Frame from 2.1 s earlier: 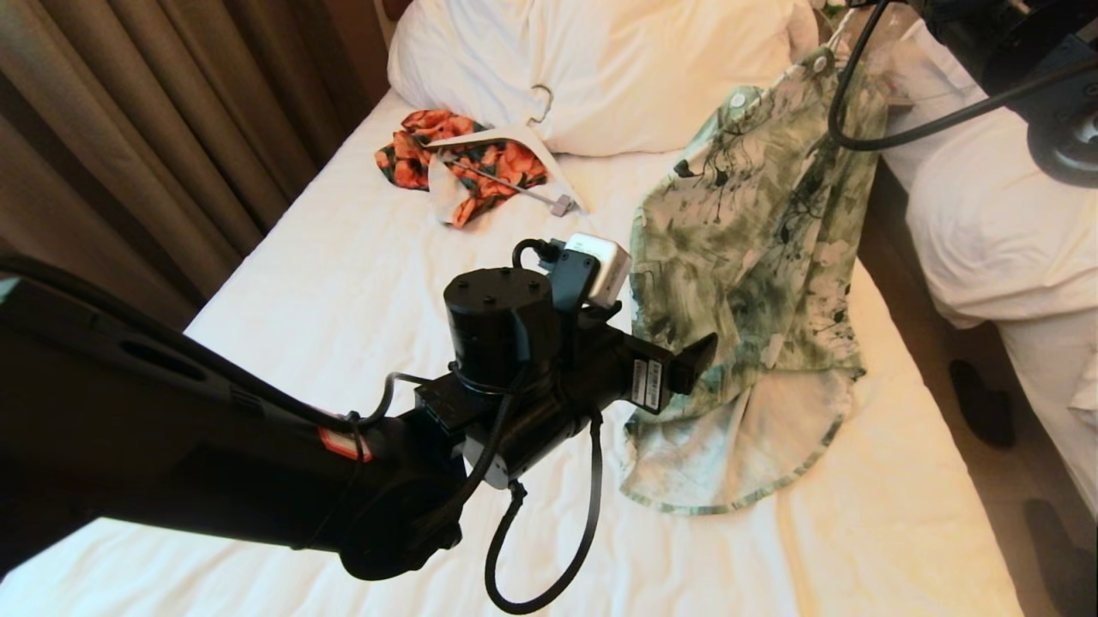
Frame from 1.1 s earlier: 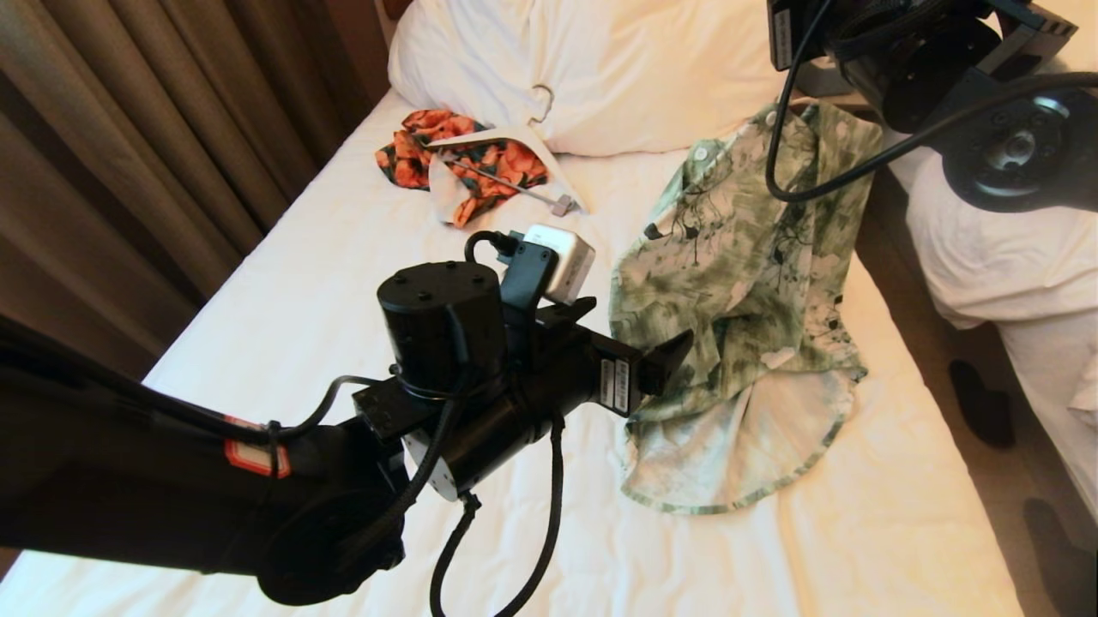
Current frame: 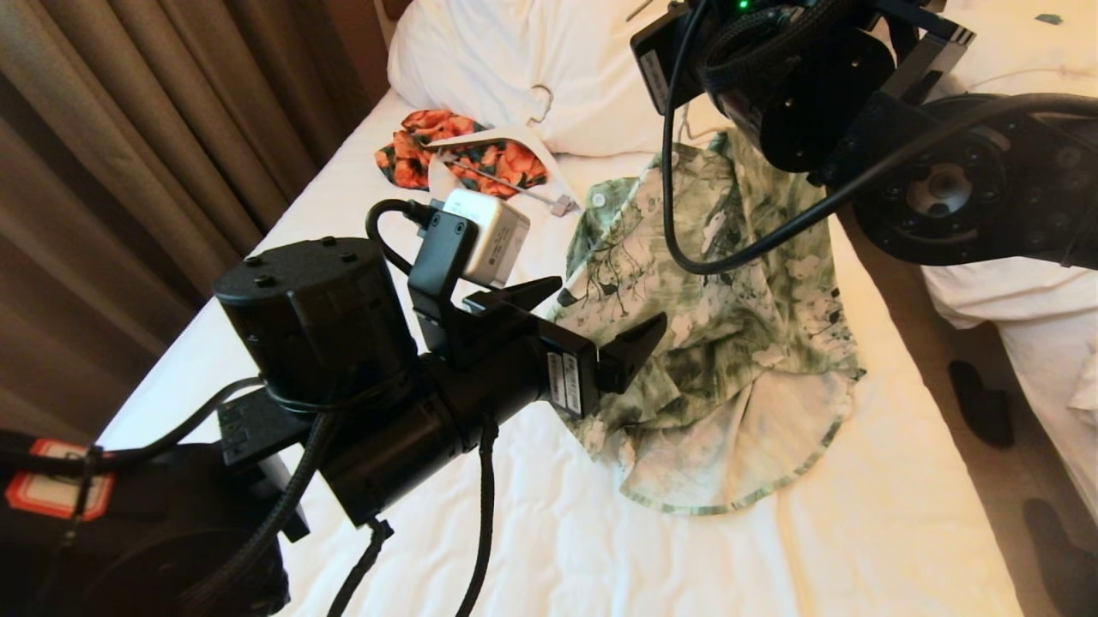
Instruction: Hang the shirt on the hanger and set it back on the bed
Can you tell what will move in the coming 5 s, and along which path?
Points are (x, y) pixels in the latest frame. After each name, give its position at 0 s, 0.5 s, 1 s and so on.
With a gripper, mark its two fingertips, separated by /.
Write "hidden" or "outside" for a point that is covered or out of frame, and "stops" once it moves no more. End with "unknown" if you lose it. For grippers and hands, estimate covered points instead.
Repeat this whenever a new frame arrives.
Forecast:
green floral shirt: (715, 319) (701, 319) (688, 325) (678, 333) (680, 333) (685, 328) (689, 325) (690, 322) (686, 319) (681, 315) (674, 310)
thin beige wire hanger: (691, 212) (667, 215) (643, 225) (618, 242) (621, 241) (636, 228) (654, 214) (670, 204) (673, 196) (664, 195) (649, 197)
robot's left gripper: (560, 284)/(663, 325) (569, 281)/(673, 323) (574, 280)/(678, 321) (573, 288)/(678, 337) (605, 295)/(714, 355) (613, 290)/(721, 344) (597, 279)/(705, 311) (653, 305)/(763, 342) (698, 294)/(808, 338) (668, 268)/(761, 295) (665, 260)/(756, 278)
robot's right gripper: (674, 7)/(678, 5) (647, 10)/(651, 8) (608, 15)/(611, 13) (569, 32)/(572, 29) (581, 28)/(585, 26) (599, 23)/(603, 20) (627, 3)/(630, 0) outside outside outside outside

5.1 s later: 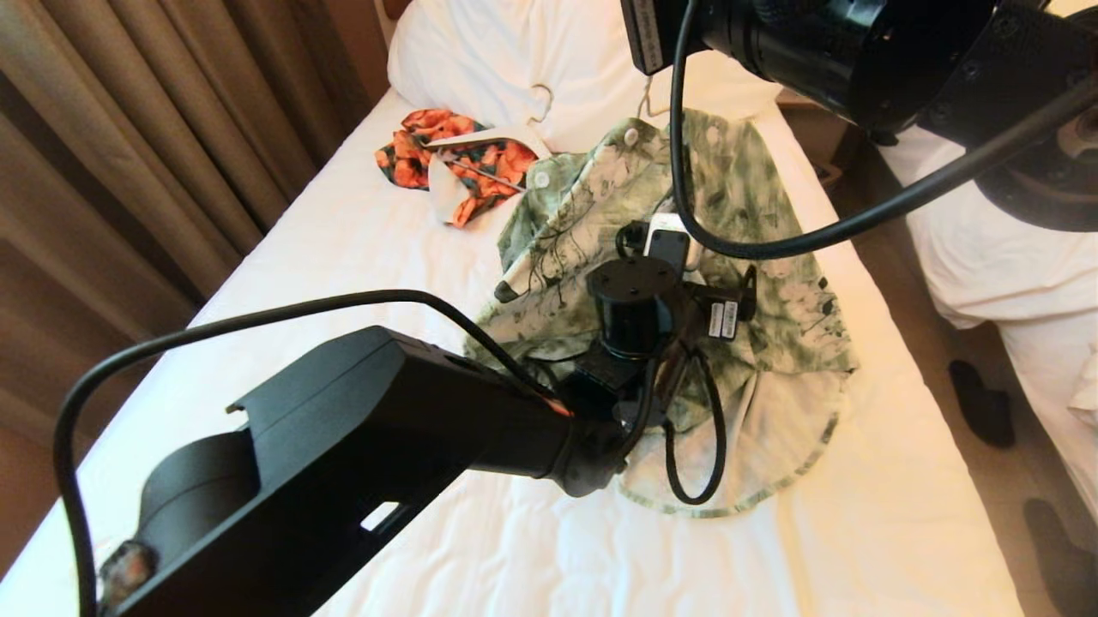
green floral shirt: (673, 308) (661, 307) (662, 312) (656, 306) (650, 299) (648, 293) stops
thin beige wire hanger: (645, 197) (630, 201) (633, 204) (627, 195) (623, 187) (624, 176) (638, 166) stops
robot's left gripper: (664, 256)/(755, 272) (663, 239)/(755, 255) (657, 253)/(751, 271) (646, 240)/(734, 262) (669, 246)/(708, 255) (676, 247)/(678, 248) (646, 268)/(648, 269) (630, 271)/(632, 272) (669, 273)/(686, 279) (638, 256)/(696, 278) (644, 240)/(716, 266)

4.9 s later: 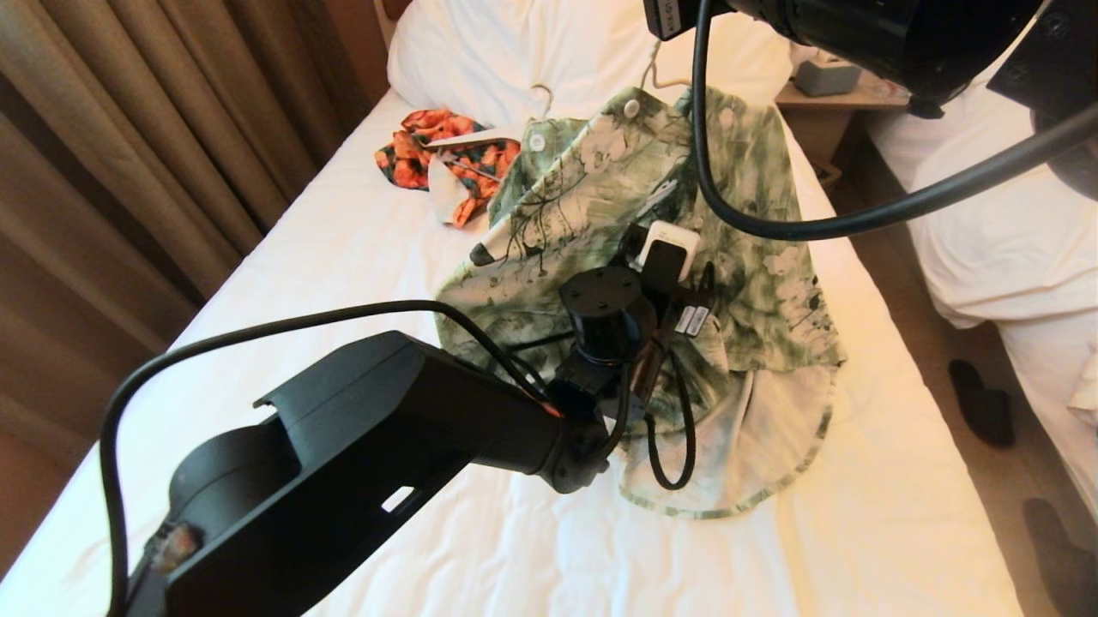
green floral shirt: (655, 290) (651, 285) (646, 281) (639, 276) (629, 269) (615, 269) (613, 274) (639, 274) (660, 271) (667, 271) (671, 267)
thin beige wire hanger: (643, 161) (635, 158) (628, 152) (625, 144) (629, 128) (631, 120) (645, 122) (679, 124) (693, 125) (699, 125) (706, 121)
robot's left gripper: (640, 242)/(711, 268) (651, 235)/(727, 263) (675, 246)/(682, 248) (654, 234)/(655, 235) (620, 235)/(622, 236) (570, 238)/(571, 239) (553, 245)/(555, 246) (550, 255)/(551, 255) (574, 263)/(575, 263) (553, 269)/(599, 287) (531, 334)/(597, 374)

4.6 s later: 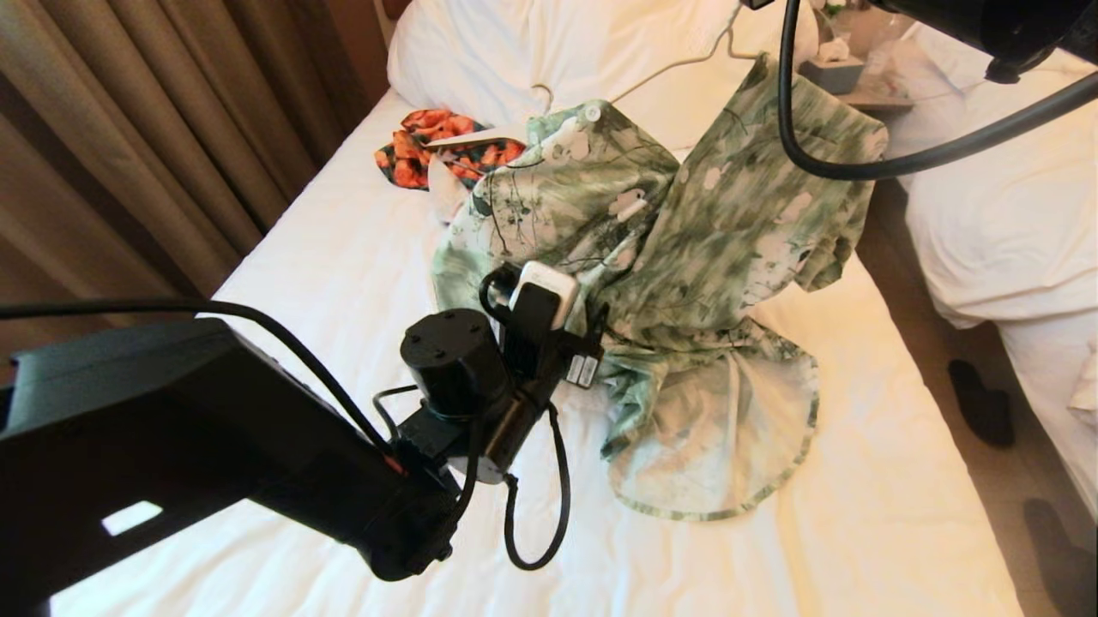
green floral shirt: (667, 271) (672, 266) (677, 251) (690, 235) (703, 225) (705, 223) (716, 218) (723, 214) stops
thin beige wire hanger: (700, 125) (708, 120) (724, 90) (747, 61) (762, 44) (766, 41) (777, 34) (785, 29) (788, 34) (789, 43) (791, 43)
robot's left gripper: (553, 285)/(604, 309) (523, 338)/(582, 373) (462, 347)/(463, 348) (340, 321)/(341, 322) (251, 325)/(254, 325) (164, 334)/(166, 334) (93, 385)/(96, 385) (58, 463)/(60, 463) (58, 559)/(60, 559) (50, 557)/(52, 557) (35, 552)/(37, 553)

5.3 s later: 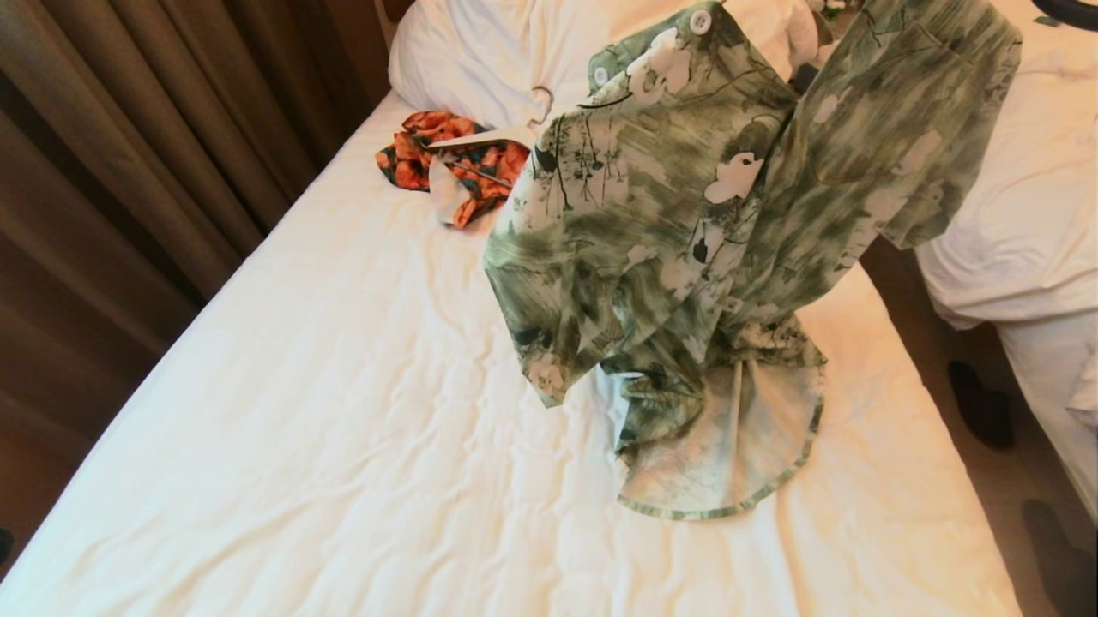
green floral shirt: (733, 219) (734, 223) (733, 228) (730, 235) (723, 242) (715, 251) (707, 264) (706, 265) (711, 261) stops
thin beige wire hanger: (796, 41) (798, 46) (789, 60) (780, 75) (769, 87) (757, 101) (742, 118) (740, 116) (750, 110) (755, 115) (755, 118)
robot's left gripper: (10, 541)/(13, 541) (35, 482)/(37, 483) (122, 412)/(124, 413) (180, 385)/(181, 385) (179, 424)/(181, 424) (179, 447)/(180, 447) (220, 423)/(222, 423) (327, 348)/(328, 348) (408, 275)/(439, 286) (473, 260)/(528, 282) (499, 251)/(563, 279)

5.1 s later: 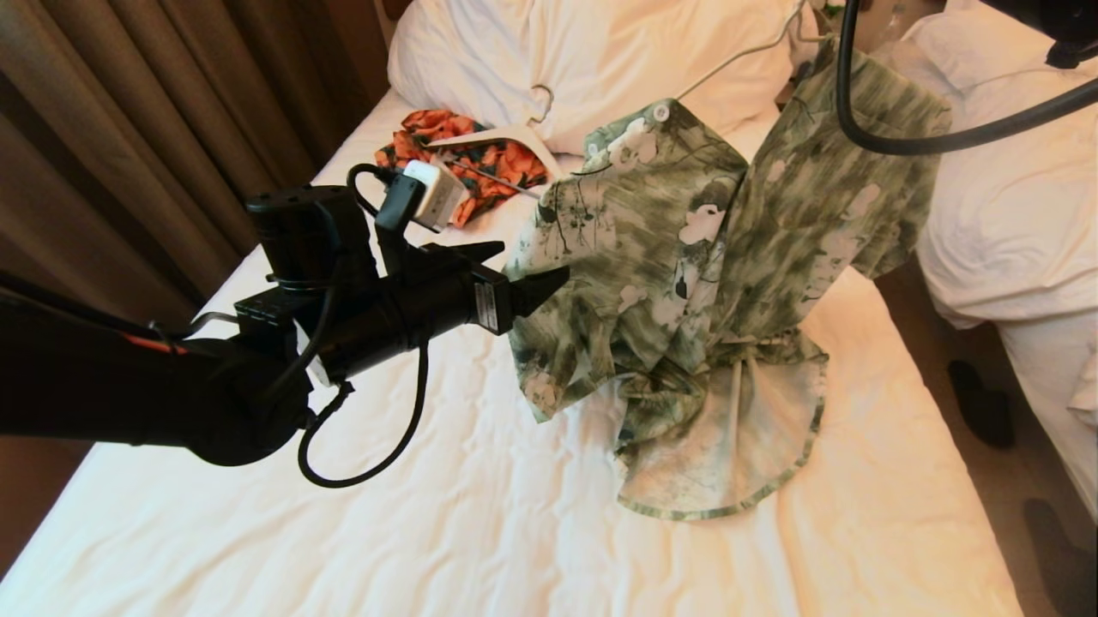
green floral shirt: (715, 264) (719, 262) (722, 264) (726, 266) (729, 267) (751, 278) (780, 281) (790, 284) (790, 285) (795, 280) (801, 271)
thin beige wire hanger: (755, 118) (755, 113) (765, 105) (776, 96) (787, 87) (795, 94) (802, 100) (798, 103) (790, 106) (787, 96) (787, 81)
robot's left gripper: (504, 248)/(569, 277) (550, 258)/(601, 283) (579, 254)/(580, 254) (528, 261)/(529, 261) (503, 322)/(505, 323) (509, 348)/(511, 348) (551, 339)/(586, 359) (564, 314)/(636, 355) (626, 235)/(718, 279) (691, 215)/(796, 258) (742, 207)/(859, 247)

